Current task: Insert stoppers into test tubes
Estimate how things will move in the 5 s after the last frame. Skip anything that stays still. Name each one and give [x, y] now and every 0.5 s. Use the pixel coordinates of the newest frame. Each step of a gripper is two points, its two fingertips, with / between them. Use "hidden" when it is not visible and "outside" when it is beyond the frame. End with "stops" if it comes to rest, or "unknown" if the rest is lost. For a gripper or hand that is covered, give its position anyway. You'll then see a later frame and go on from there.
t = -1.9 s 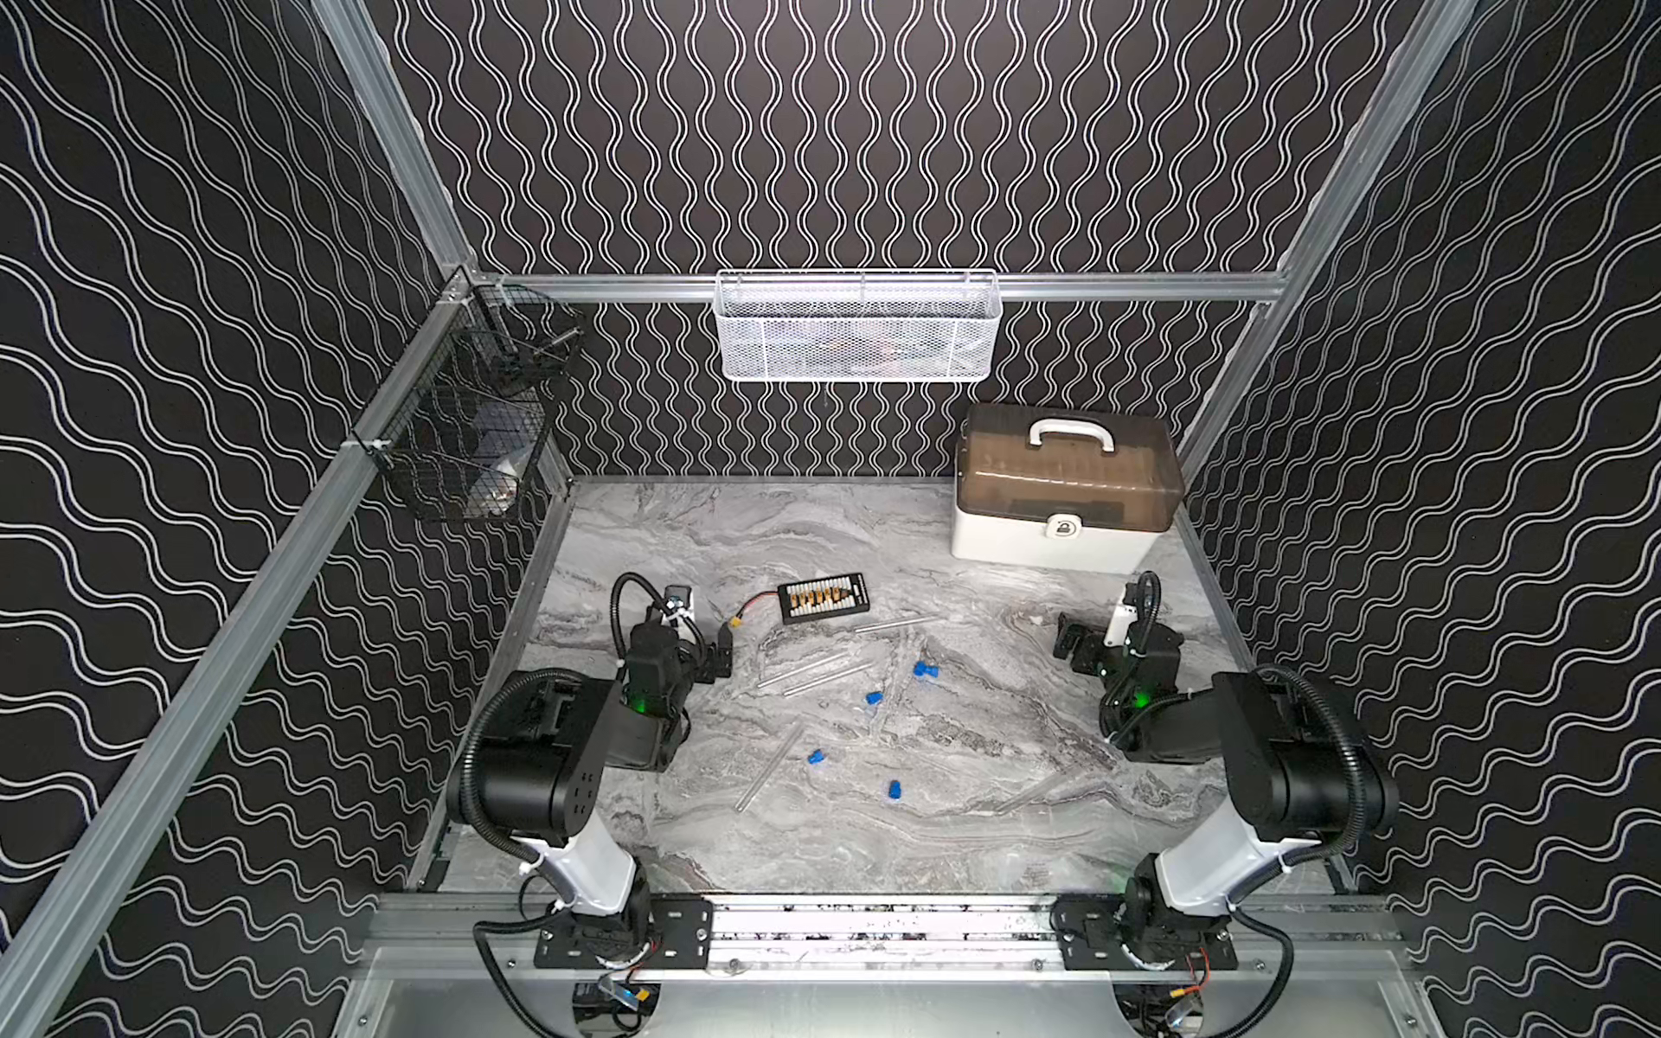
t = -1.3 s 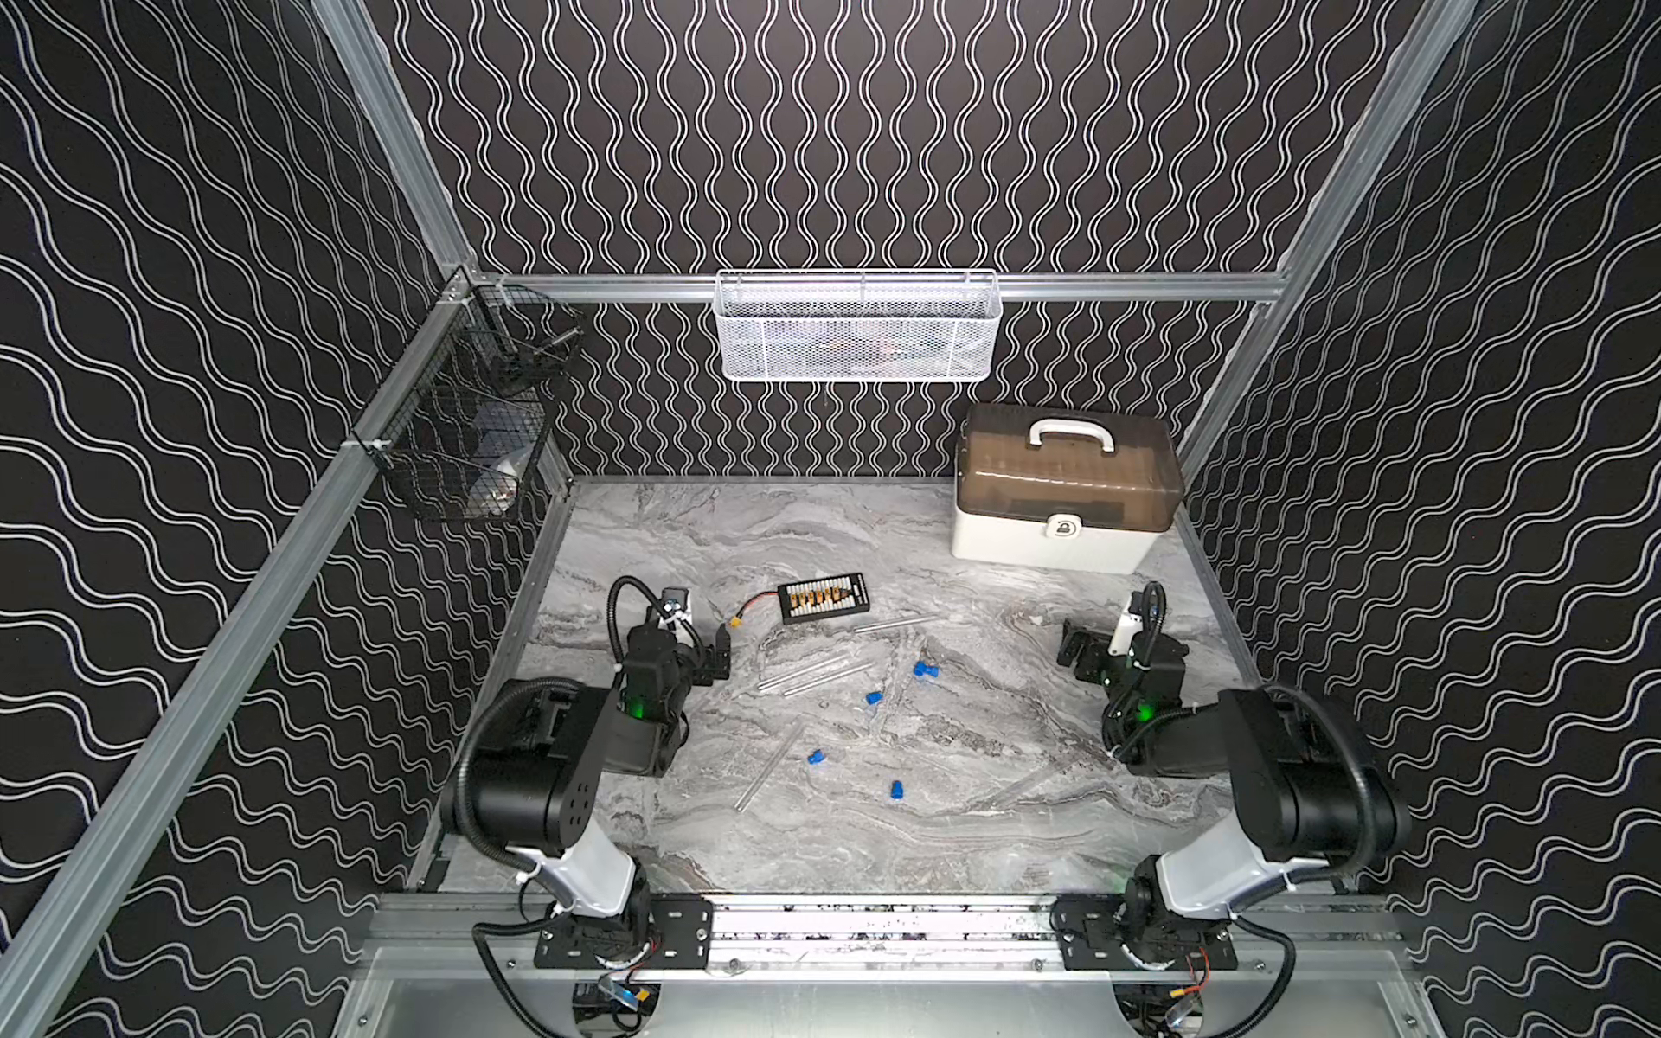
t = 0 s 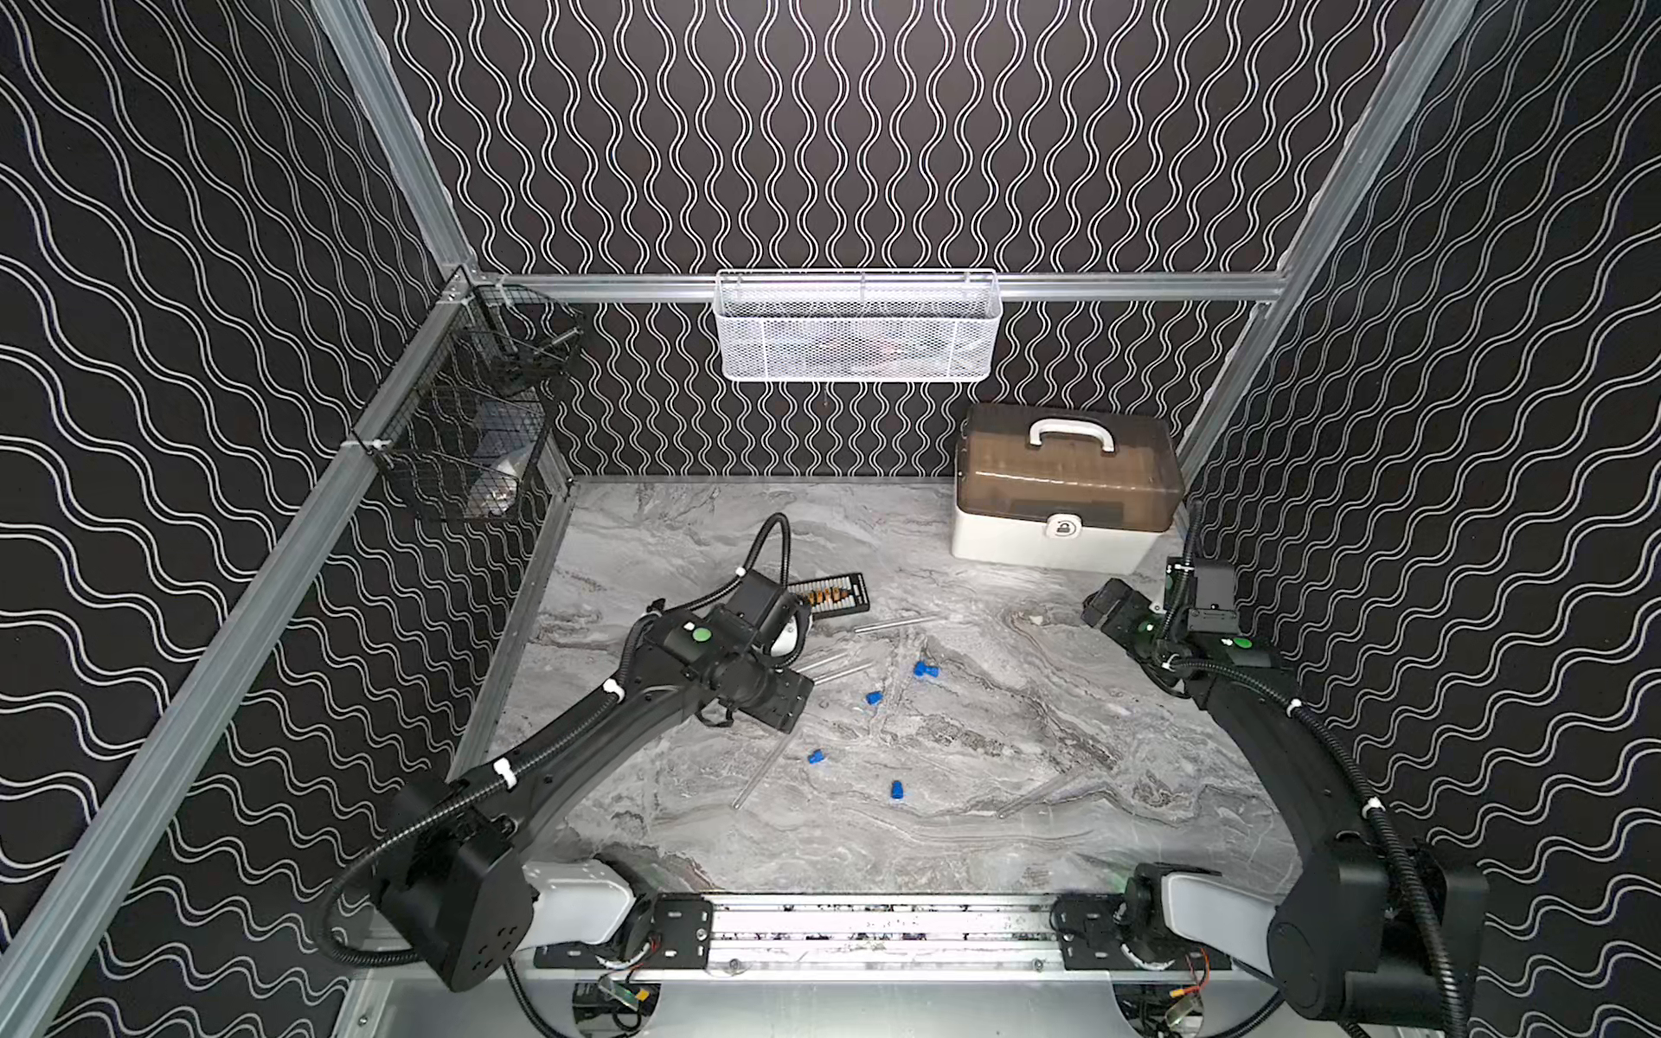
clear test tube: [771, 766] [771, 766] [772, 766] [774, 767] [776, 768] [778, 745] [803, 718] [830, 697] stops
robot's left gripper: [756, 685]/[799, 706] [735, 742]/[776, 755] [757, 756]/[784, 766] [759, 771]/[779, 779] [766, 776]/[777, 780] [772, 748]/[780, 751] [793, 696]/[800, 703] [829, 696]/[834, 705] stops
robot's right gripper: [1091, 603]/[1143, 644] [1093, 605]/[1146, 646] [1092, 606]/[1145, 648] [1092, 611]/[1145, 653] [1095, 616]/[1144, 657] [1093, 621]/[1147, 663] [1060, 623]/[1095, 657] [927, 644]/[960, 667] [865, 670]/[893, 683] [861, 677]/[878, 683] [861, 681]/[868, 683]

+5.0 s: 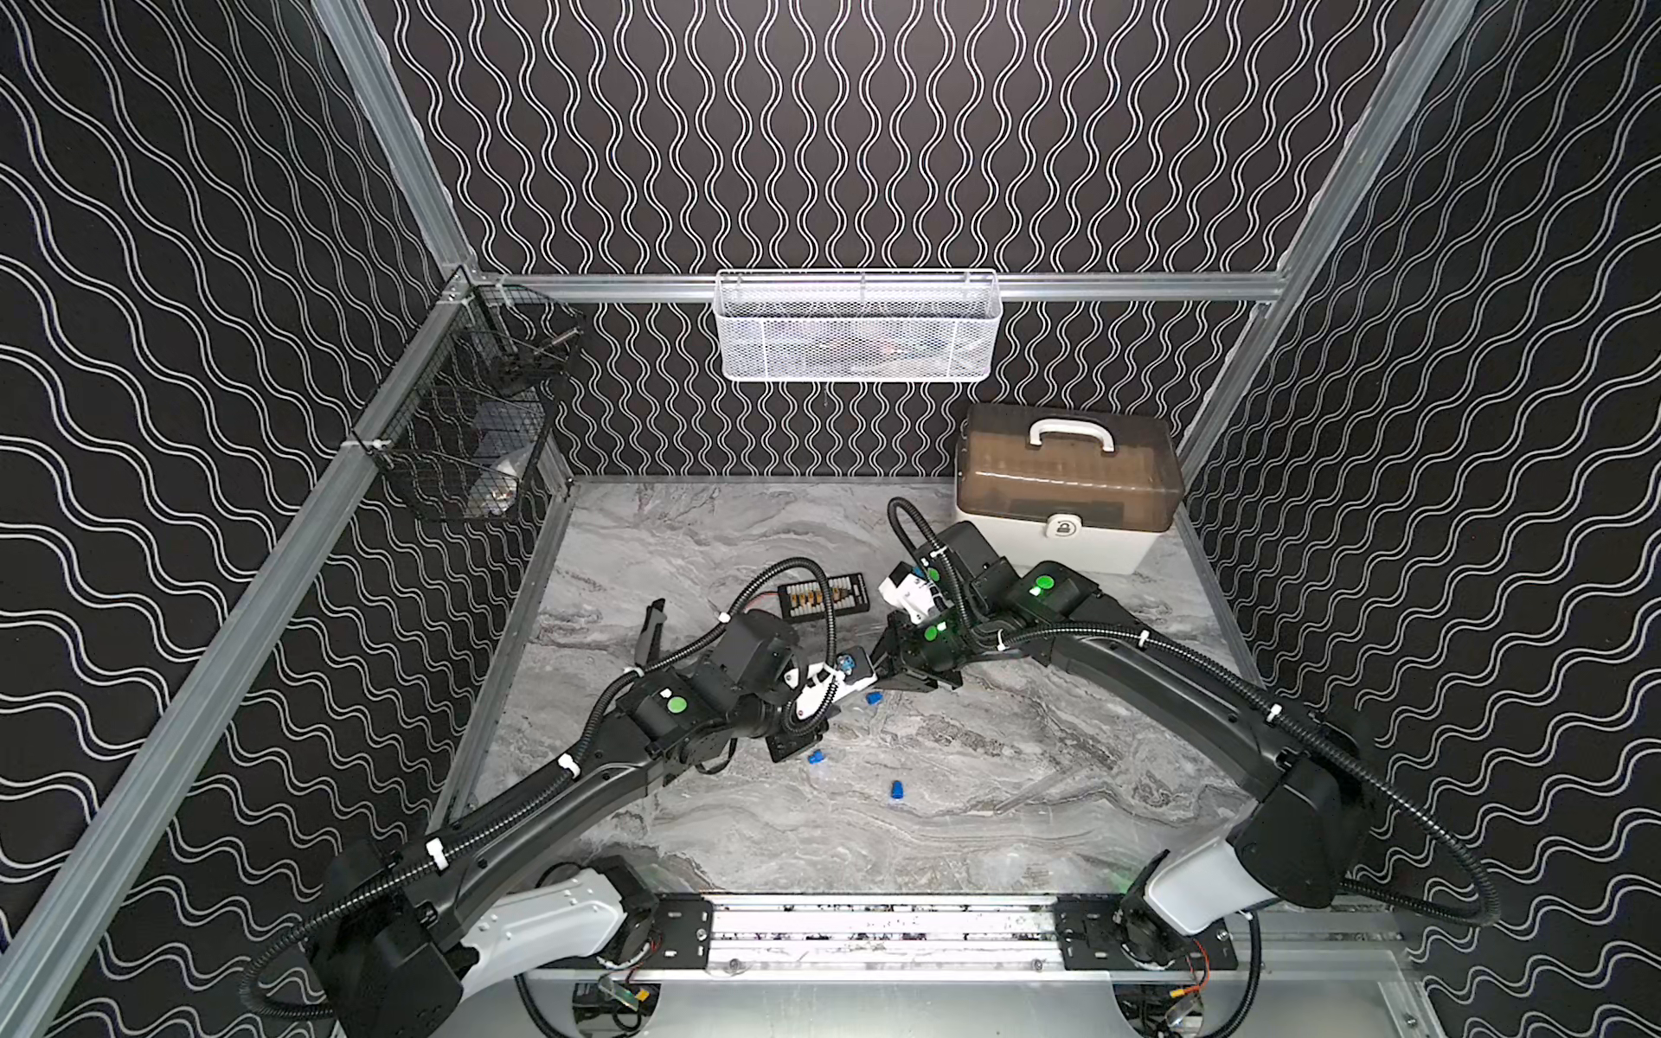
clear test tube: [838, 693] [838, 694] [838, 695] [838, 695] [832, 694] [805, 690] hidden hidden hidden hidden hidden
robot's left gripper: [833, 700]/[836, 710] [823, 695]/[833, 721] [826, 706]/[832, 723] [828, 710]/[831, 720] [823, 703]/[827, 712] [786, 685]/[794, 691] [751, 684]/[760, 688] [747, 685]/[757, 689] [749, 683]/[758, 687] [743, 679]/[752, 683] [730, 681]/[740, 684]
robot's right gripper: [861, 681]/[868, 683] [859, 685]/[865, 688] [851, 687]/[856, 689] [850, 690]/[856, 693] [895, 640]/[921, 651] [910, 738]/[942, 733] [883, 789]/[917, 780] [885, 793]/[905, 787] [891, 794]/[903, 790] [885, 780]/[892, 775] [873, 755]/[877, 747]

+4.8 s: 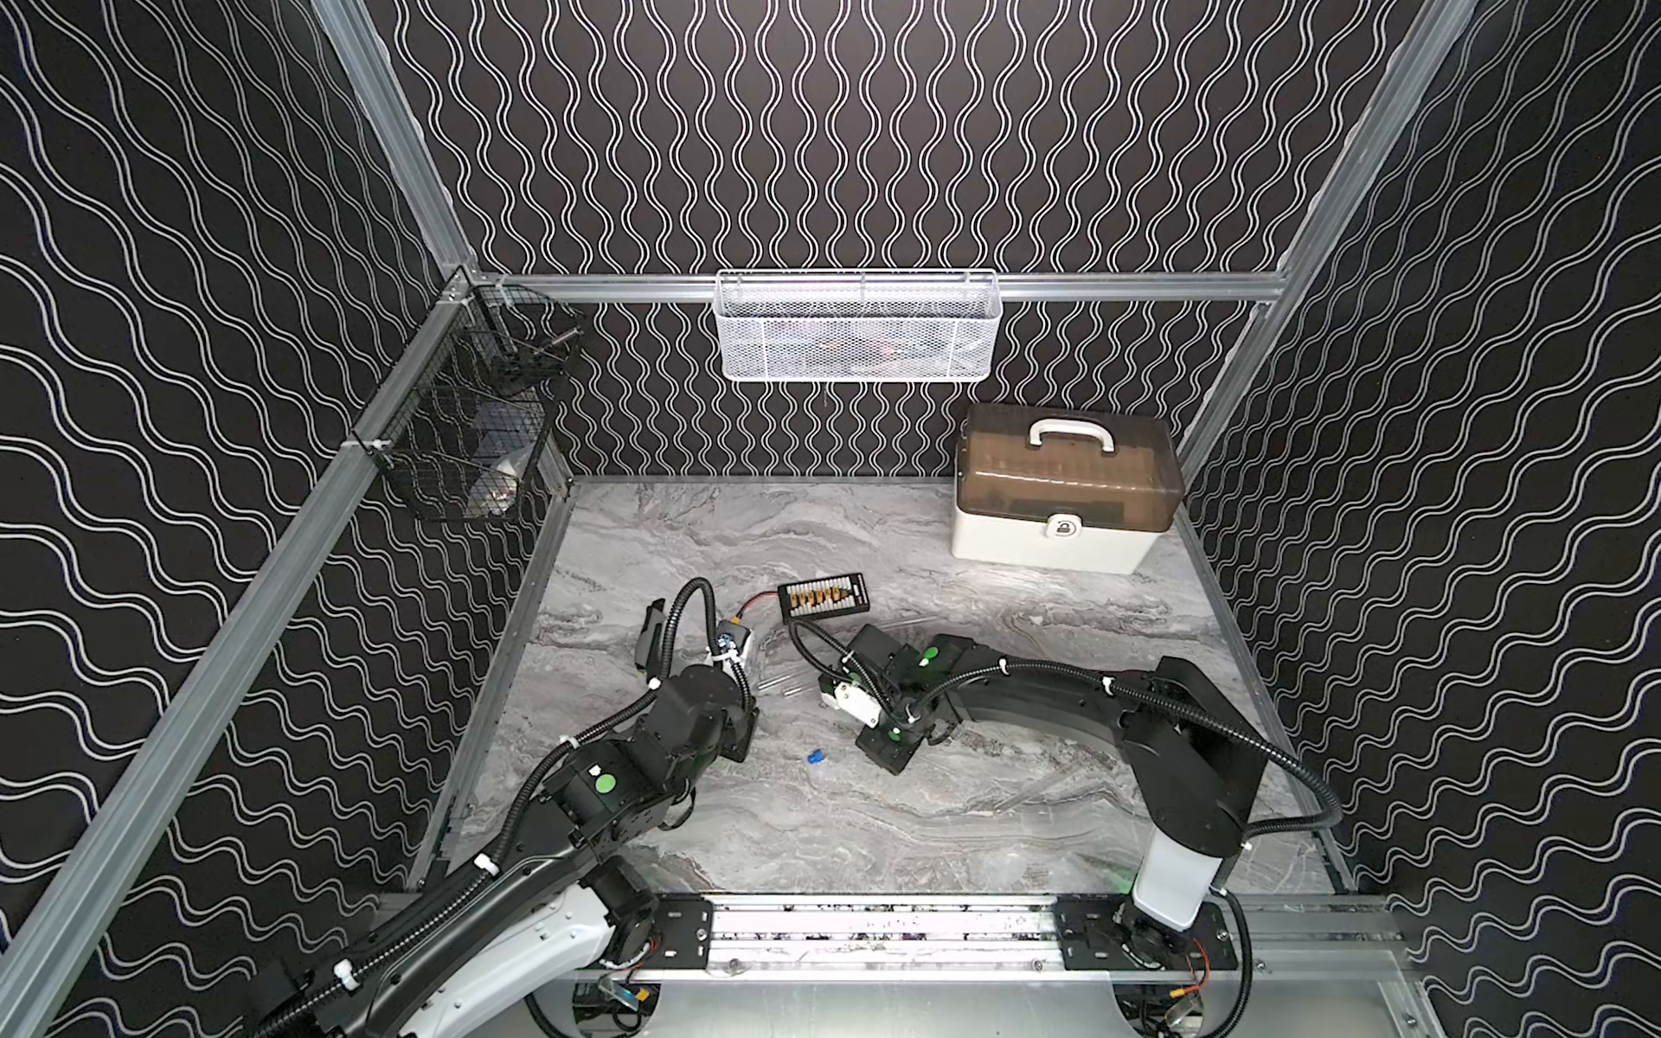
blue stopper: hidden hidden hidden hidden hidden hidden hidden [891, 729] [869, 736] [857, 745] [849, 756]
robot's left gripper: [733, 680]/[743, 683] [730, 681]/[740, 685] [730, 682]/[740, 686] [730, 683]/[740, 687] [730, 684]/[739, 687] [729, 684]/[739, 687] [746, 681]/[754, 687] [792, 728]/[794, 738] stops
robot's right gripper: [877, 756]/[881, 751] [871, 758]/[876, 745] [871, 762]/[878, 743] [878, 765]/[884, 747] [877, 766]/[882, 750] [874, 761]/[875, 755] [892, 724]/[894, 719] [897, 734]/[899, 730] [871, 745]/[873, 742] [863, 751]/[865, 747] [856, 758]/[858, 755]

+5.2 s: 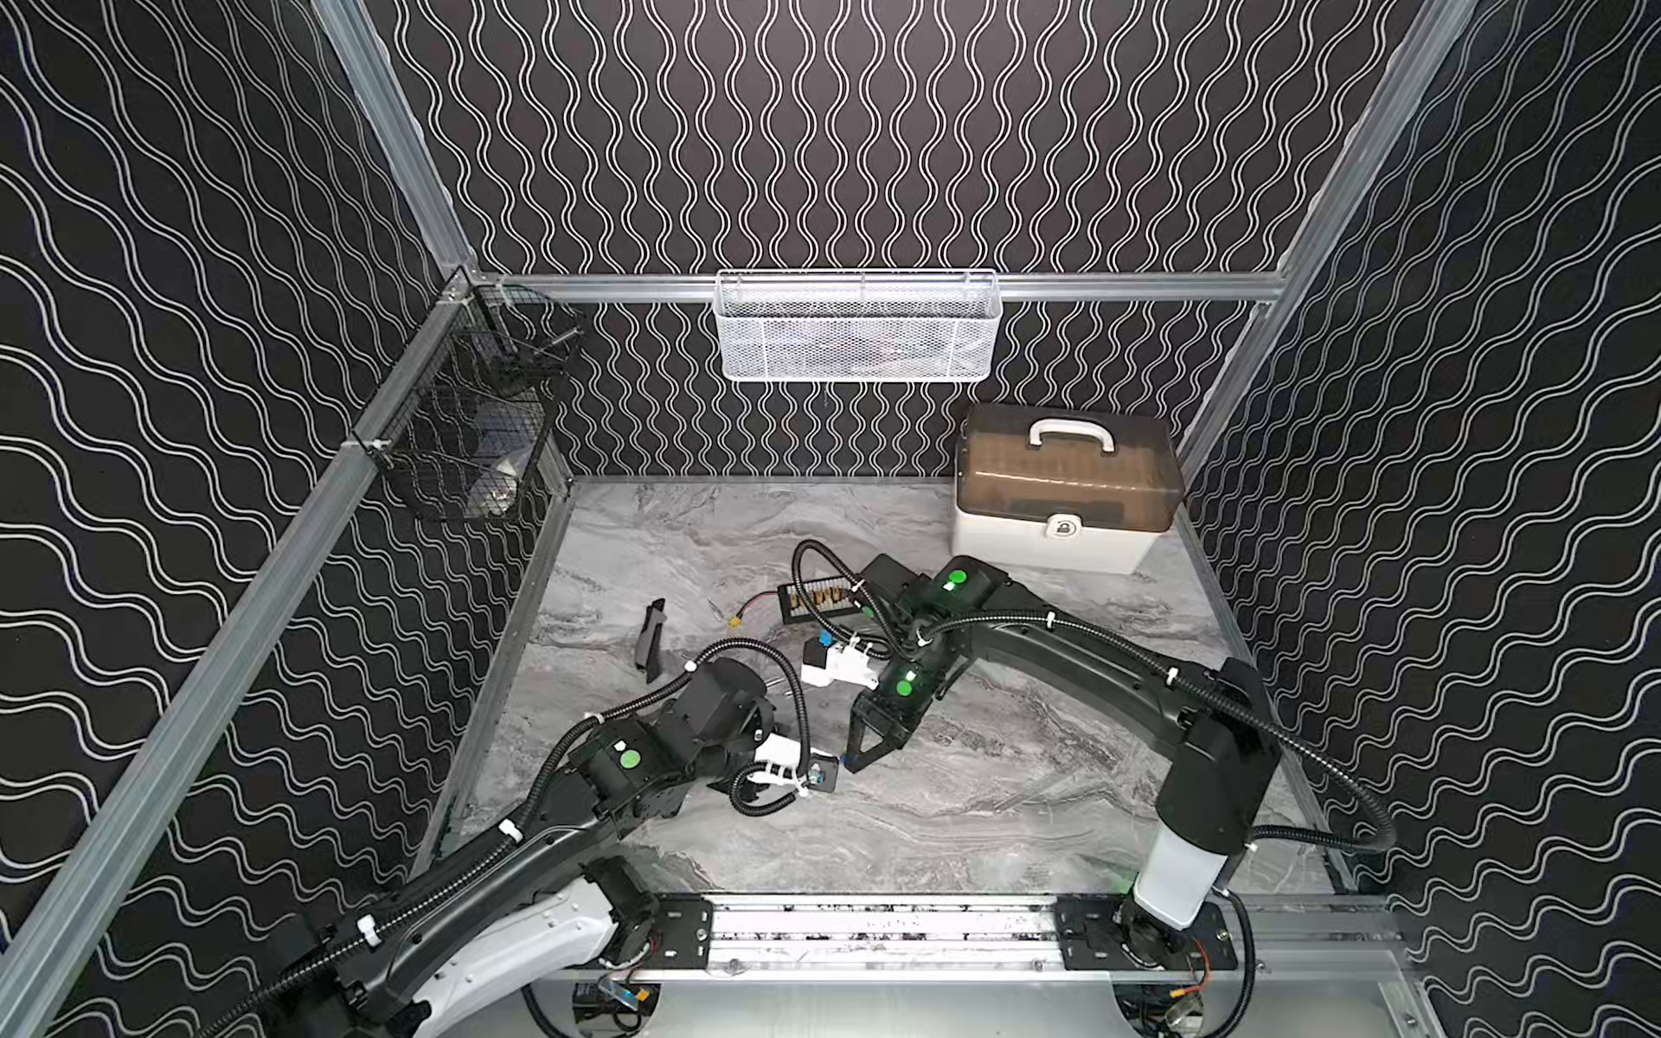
blue stopper: [846, 760] [841, 760] [855, 754] [869, 749] [875, 742] hidden hidden hidden hidden [855, 742] [871, 730]
robot's left gripper: [789, 732]/[787, 743] [785, 732]/[783, 742] [806, 737]/[804, 747] [809, 748]/[809, 759] [822, 752]/[822, 763] [823, 753]/[823, 764] [821, 755]/[822, 766] [820, 757]/[821, 768] [808, 760]/[810, 772] [797, 759]/[799, 769] [821, 738]/[822, 749]
robot's right gripper: [851, 764]/[854, 760] [844, 760]/[847, 757] [830, 729]/[841, 712] [909, 755]/[919, 722] [903, 778]/[900, 729] [885, 763]/[882, 734] [881, 756]/[879, 737] [878, 752]/[877, 742] [863, 754]/[863, 747] [851, 752]/[851, 746] [896, 734]/[901, 683]

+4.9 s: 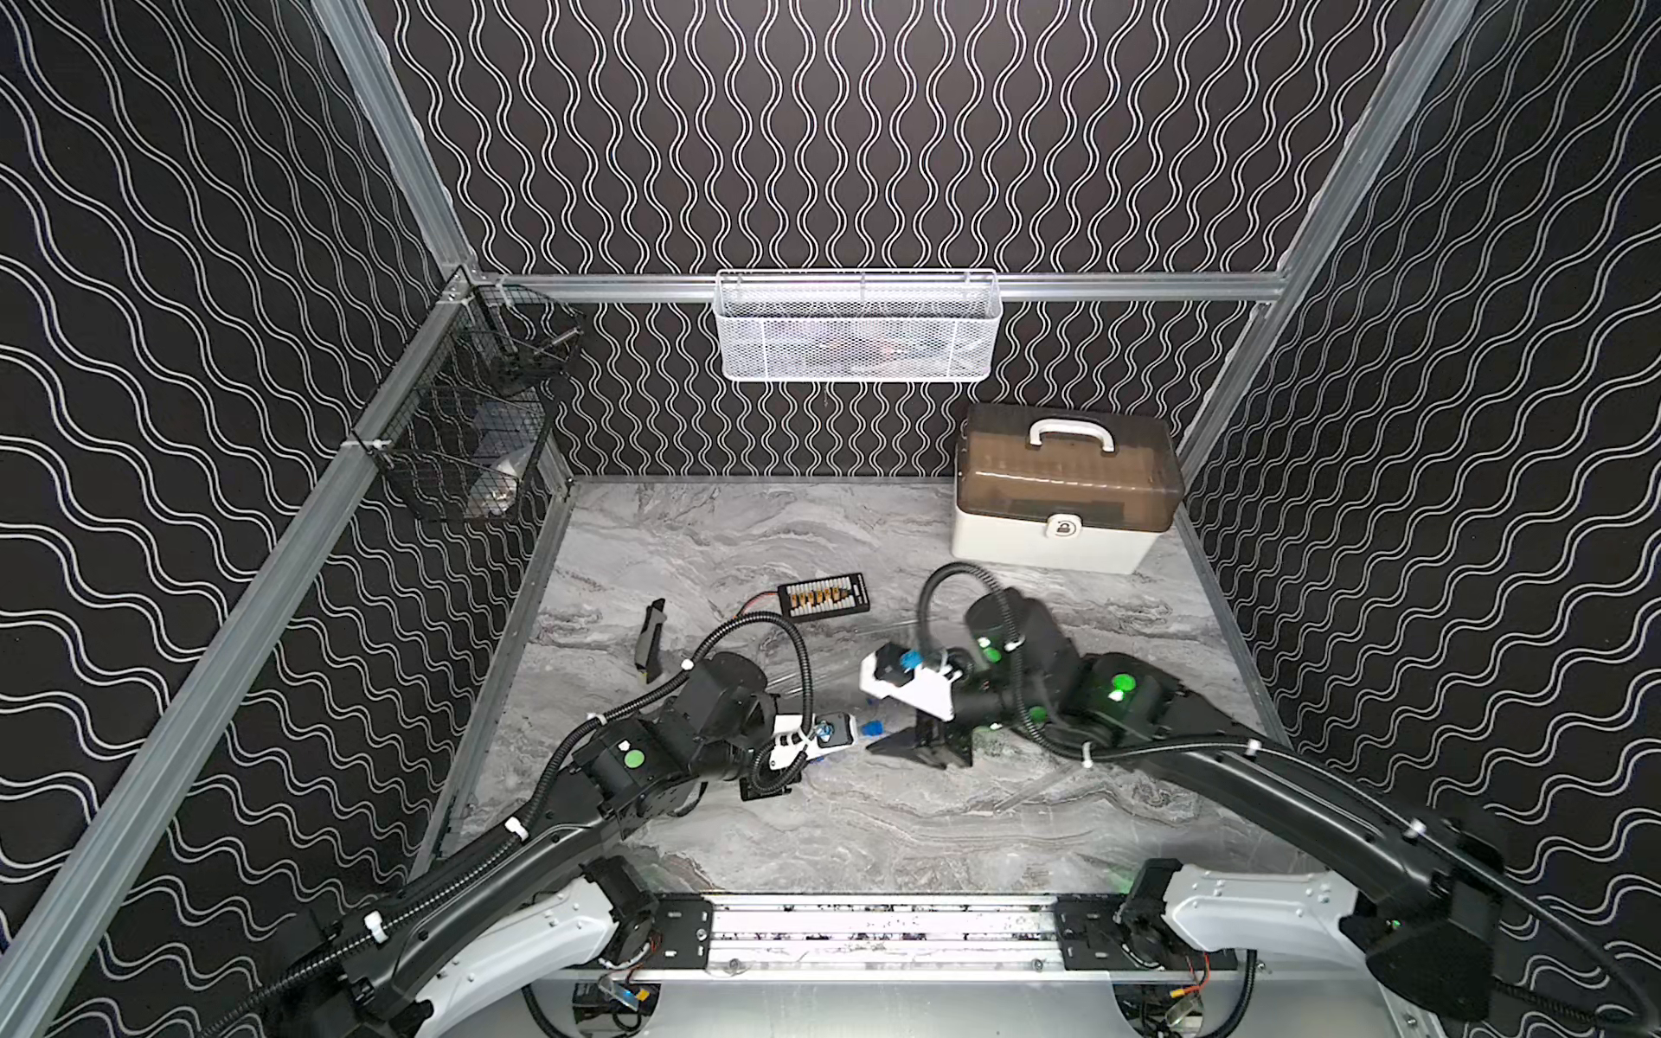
clear test tube: [823, 745] [830, 740] [823, 721] [799, 734] [774, 739] [764, 721] [765, 728] [765, 736] stops
blue stopper: [869, 729] [875, 726] [862, 705] [838, 716] [816, 720] stops
robot's left gripper: [820, 737]/[821, 748] [822, 746]/[823, 756] [796, 736]/[800, 744] [782, 745]/[785, 753] [754, 760]/[757, 769] [750, 740]/[754, 748] [752, 744]/[756, 752] [752, 748]/[756, 755] [750, 748]/[758, 765] [736, 731]/[748, 754] [715, 662]/[736, 683]
robot's right gripper: [868, 748]/[872, 702] [947, 700]/[988, 667] [955, 646]/[1004, 636] [980, 640]/[1030, 635] [975, 658]/[1023, 651] [968, 663]/[1015, 654] [968, 653]/[1015, 644] [967, 653]/[1015, 642] [974, 650]/[1023, 640] stops

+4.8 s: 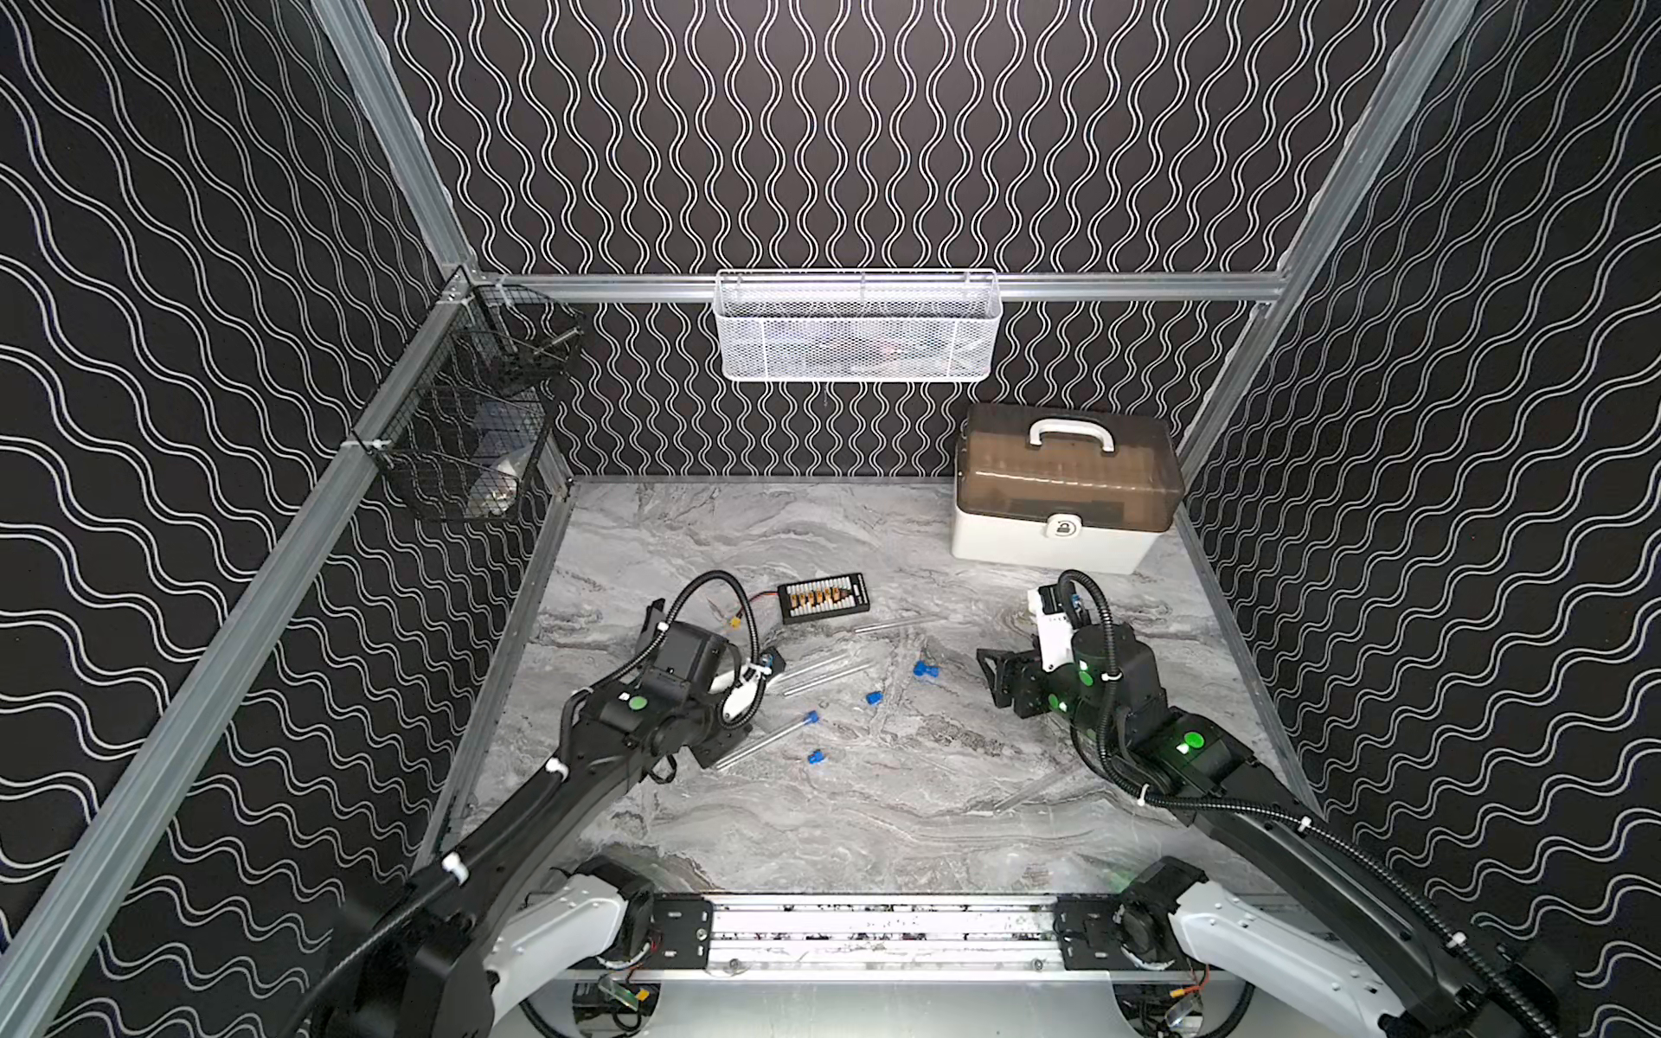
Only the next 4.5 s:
robot's left gripper: [724, 703]/[741, 728] [746, 642]/[764, 652] [808, 666]/[817, 681] [829, 676]/[835, 689] [829, 672]/[835, 685] [830, 673]/[835, 686] [836, 671]/[840, 681] [831, 675]/[834, 683] [828, 671]/[832, 679] [840, 660]/[844, 668]

